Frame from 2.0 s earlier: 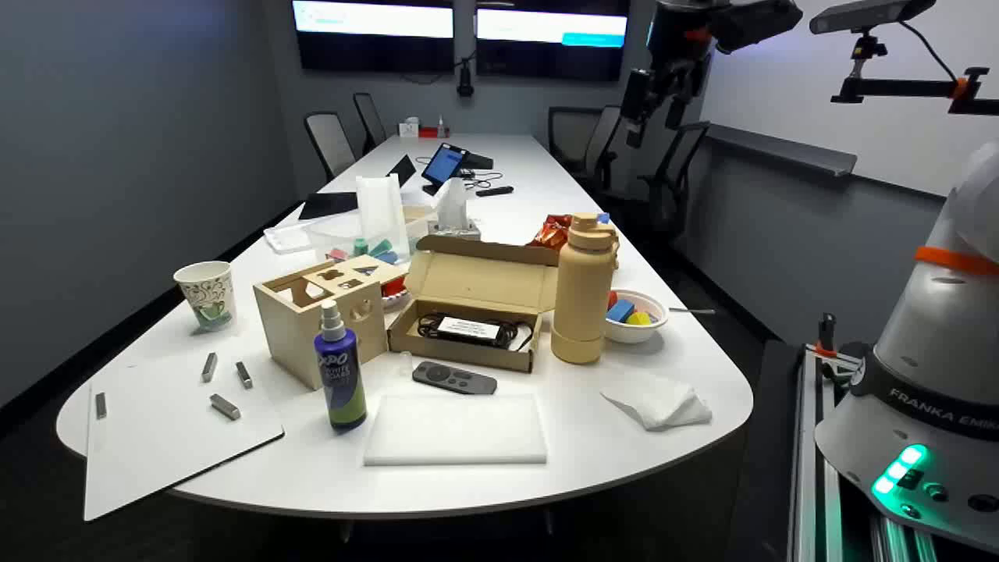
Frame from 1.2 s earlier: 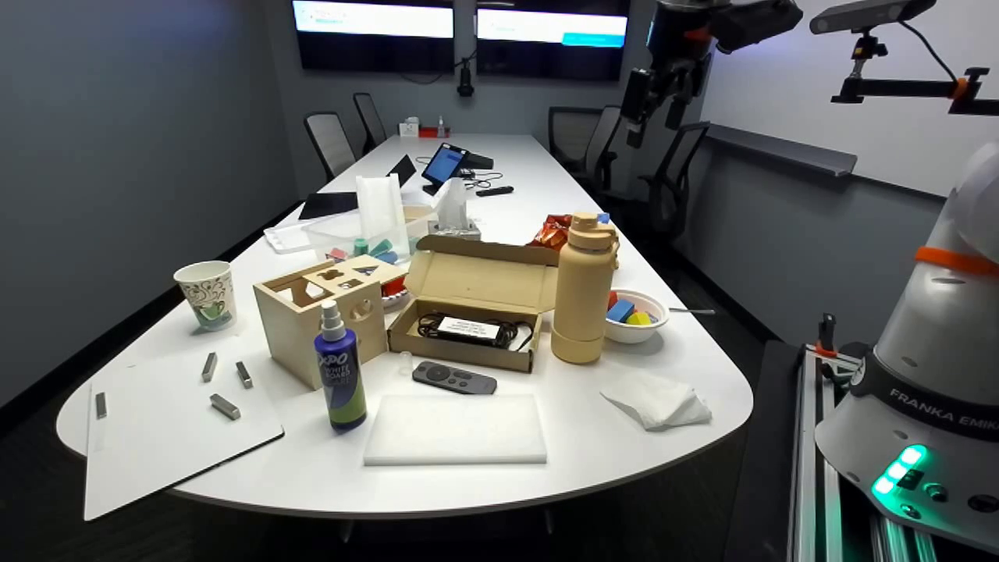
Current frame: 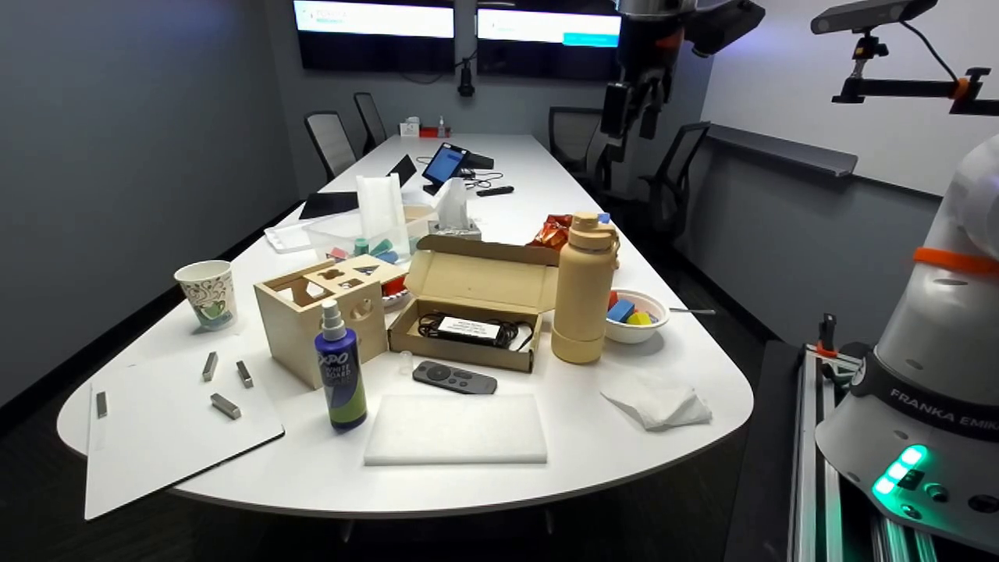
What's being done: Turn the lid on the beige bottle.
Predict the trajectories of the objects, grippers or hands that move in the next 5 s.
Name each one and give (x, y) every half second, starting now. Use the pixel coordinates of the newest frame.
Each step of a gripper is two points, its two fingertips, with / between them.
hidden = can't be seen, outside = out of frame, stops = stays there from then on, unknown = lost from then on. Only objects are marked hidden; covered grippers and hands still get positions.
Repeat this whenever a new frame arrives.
gripper: (644, 138)/(617, 160) (619, 139)/(598, 160) (611, 171)/(597, 191) (599, 188)/(590, 208) (594, 200)/(587, 218) (592, 208)/(586, 225) (591, 219)/(587, 229) stops

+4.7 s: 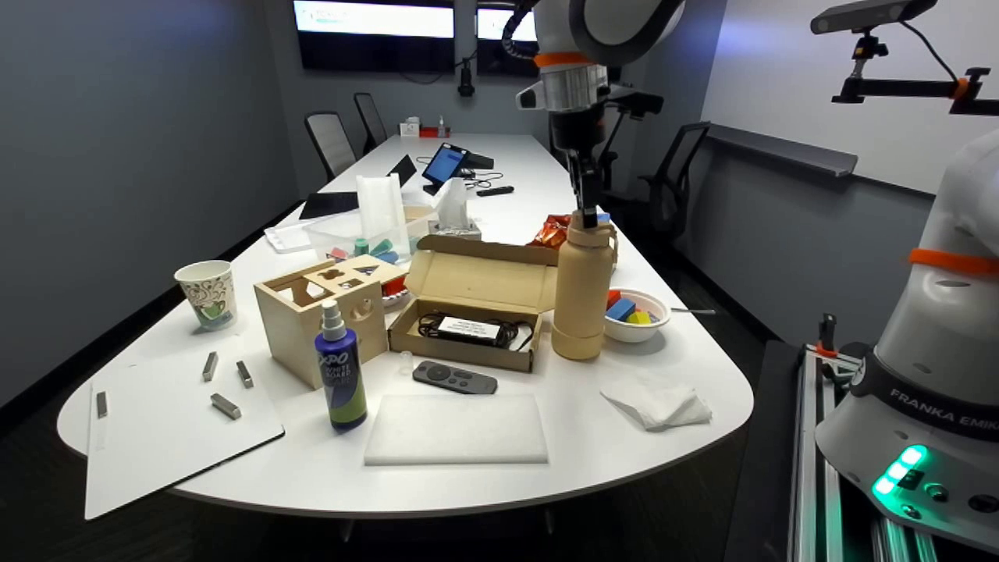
gripper: (585, 216)/(590, 226) (584, 214)/(594, 223) (584, 209)/(600, 217) (583, 207)/(602, 213) (582, 209)/(599, 215) (577, 211)/(590, 217) (568, 212)/(574, 220) (553, 214)/(550, 222) (559, 214)/(552, 222) (575, 217)/(568, 225) (590, 224)/(581, 236)

